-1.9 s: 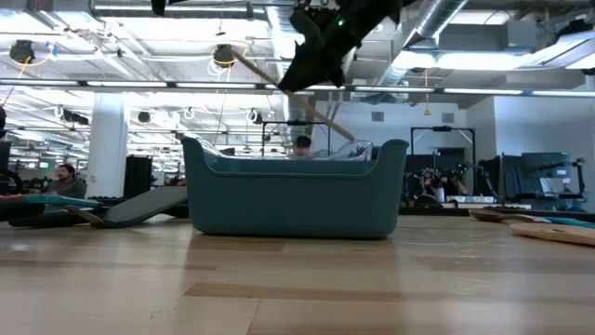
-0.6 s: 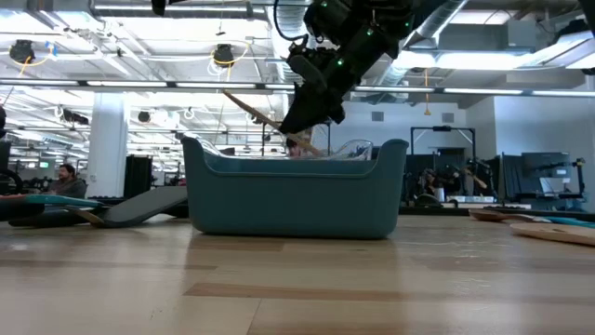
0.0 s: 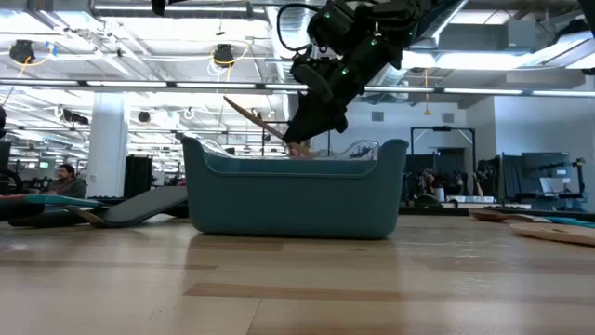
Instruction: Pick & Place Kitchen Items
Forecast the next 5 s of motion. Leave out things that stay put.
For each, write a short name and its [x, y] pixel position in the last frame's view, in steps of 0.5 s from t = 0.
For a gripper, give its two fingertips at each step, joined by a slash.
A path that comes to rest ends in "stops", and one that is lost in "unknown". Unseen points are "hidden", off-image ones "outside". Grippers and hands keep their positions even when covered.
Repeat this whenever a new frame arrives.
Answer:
light wooden spatula: [284, 138] [270, 159] [270, 171] stops
robot's right gripper: [285, 140]/[287, 142] [273, 164]/[275, 166] [271, 177]/[273, 178] [270, 176]/[279, 180] [281, 98]/[289, 108] [312, 14]/[317, 28] [369, 22]/[373, 29] [385, 42]/[386, 43] [399, 46]/[399, 47] [395, 47]/[395, 47] [431, 70]/[431, 70]

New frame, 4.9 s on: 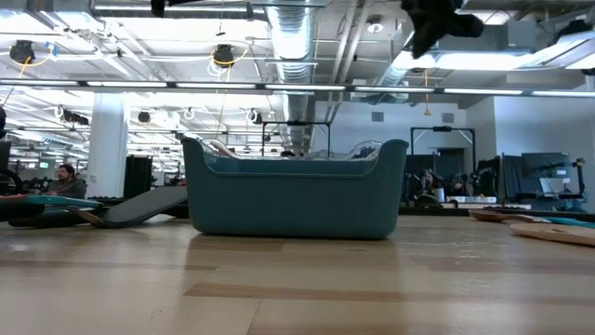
robot's right gripper: [415, 62]/[415, 62] [458, 109]/[458, 109] [453, 137]/[453, 137] [451, 140]/[451, 140] [432, 140]/[432, 140] [431, 139]/[431, 139] [477, 168]/[477, 168] [502, 184]/[502, 184] [510, 201]/[513, 201] [494, 223]/[516, 221] [495, 227]/[503, 226]

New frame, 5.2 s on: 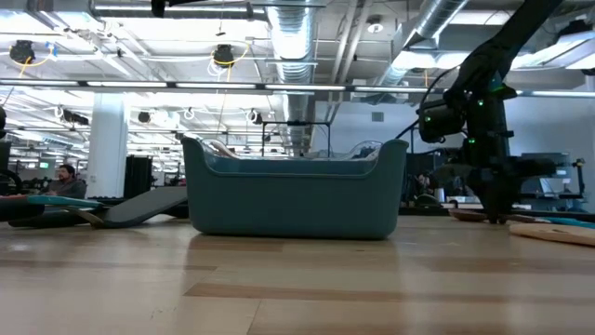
dark wooden spoon: [496, 217] [495, 217] [495, 217] [468, 194] [436, 167] [398, 130] [356, 81] [323, 70] [296, 111] [278, 145] [294, 160]
robot's right gripper: [495, 226]/[498, 225] [494, 225]/[497, 225] [493, 225]/[496, 225] [476, 219]/[479, 219] [438, 189]/[440, 189] [391, 131]/[393, 132] [352, 81]/[353, 82] [317, 68]/[318, 70] [284, 110]/[285, 111] [282, 153]/[283, 154] [301, 167]/[301, 168]

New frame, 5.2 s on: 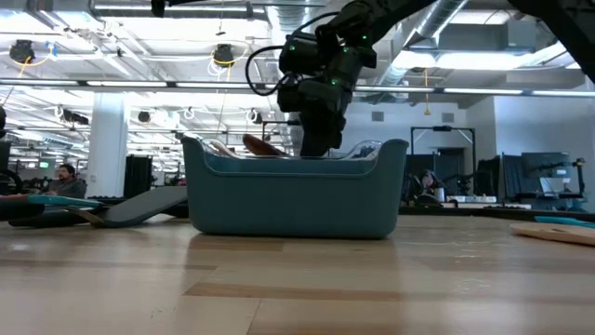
dark wooden spoon: [299, 166] [294, 169] [289, 173] stops
clear plastic bin: [291, 181] [298, 181] [305, 181] stops
robot's right gripper: [302, 168]/[302, 169] [303, 185]/[304, 187] [303, 184]/[304, 187] [300, 151]/[301, 154] [295, 91]/[295, 91] [324, 53]/[324, 53] [350, 38]/[350, 38] [368, 33]/[368, 33] [420, 90]/[420, 90] [492, 124]/[492, 124] [522, 137]/[522, 137]

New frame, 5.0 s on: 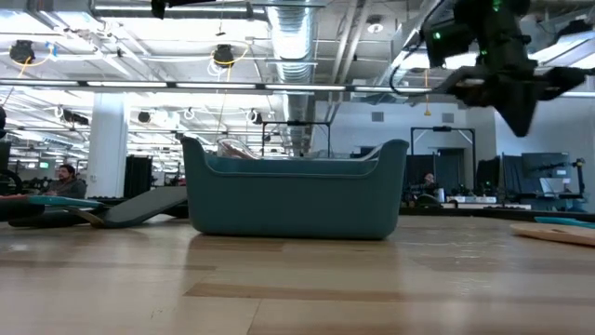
teal plastic spoon: [573, 222] [573, 222] [573, 222] [573, 222] [573, 222] [573, 222] [572, 222] [569, 222] [562, 219] [528, 195] [472, 145]
robot's left gripper: outside outside outside outside outside outside outside [227, 4]/[227, 4] stops
robot's right gripper: [522, 137]/[522, 137] [564, 164]/[564, 164] [564, 186]/[577, 185] [543, 194]/[573, 192] [540, 195]/[561, 194] [567, 219]/outside [575, 238]/outside [580, 238]/[585, 238] [572, 233]/[577, 233] [524, 204]/[528, 204] [465, 148]/[468, 148]

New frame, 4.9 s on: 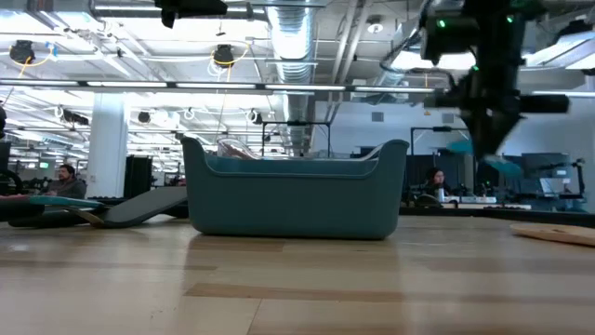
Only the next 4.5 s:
light wooden spatula: [279, 175] [279, 175] [279, 175] [279, 175] [279, 175] [279, 175] [279, 175] [282, 175] [291, 175] [296, 175]
dark wooden spoon: [286, 175] [286, 175] [286, 175] [286, 175] [286, 175] [286, 175] [286, 175] [290, 175] [298, 175] [303, 175]
teal plastic spoon: [484, 158] [427, 98] [387, 61] [339, 58] [311, 80] [306, 121] [309, 134] [311, 138] hidden hidden
clear plastic bin: [309, 181] [309, 181] [309, 181] [309, 181] [309, 181] [309, 181] [309, 181] [312, 181] [320, 181] [325, 181]
robot's right gripper: [479, 161]/[483, 161] [425, 98]/[427, 99] [384, 63]/[386, 64] [334, 60]/[336, 62] [309, 83]/[311, 85] [307, 127]/[308, 127] [316, 144]/[316, 145] [318, 164]/[318, 165] [335, 194]/[335, 195] [327, 181]/[326, 186]

